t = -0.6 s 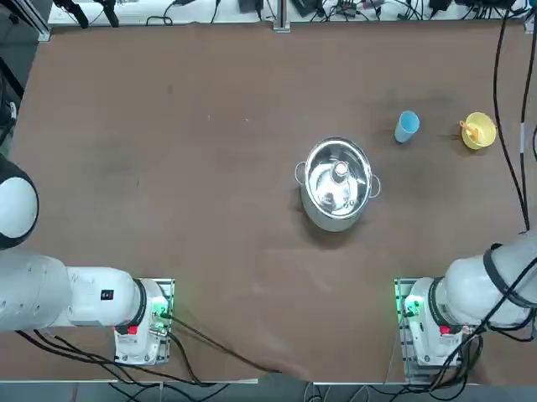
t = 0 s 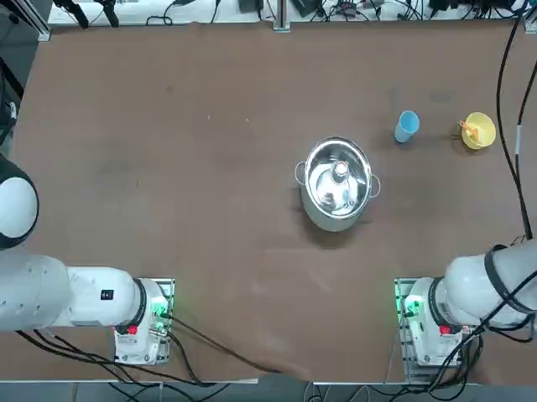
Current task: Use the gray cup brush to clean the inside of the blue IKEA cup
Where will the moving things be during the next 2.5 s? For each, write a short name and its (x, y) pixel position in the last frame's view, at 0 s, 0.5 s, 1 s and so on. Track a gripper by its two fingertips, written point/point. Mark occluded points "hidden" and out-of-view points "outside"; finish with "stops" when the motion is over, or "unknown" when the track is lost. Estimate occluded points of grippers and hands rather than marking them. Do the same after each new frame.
right gripper: outside (459, 18)/(492, 23) (465, 24)/(498, 29) (466, 27)/(499, 31) (468, 30)/(500, 33) (468, 31)/(501, 33)

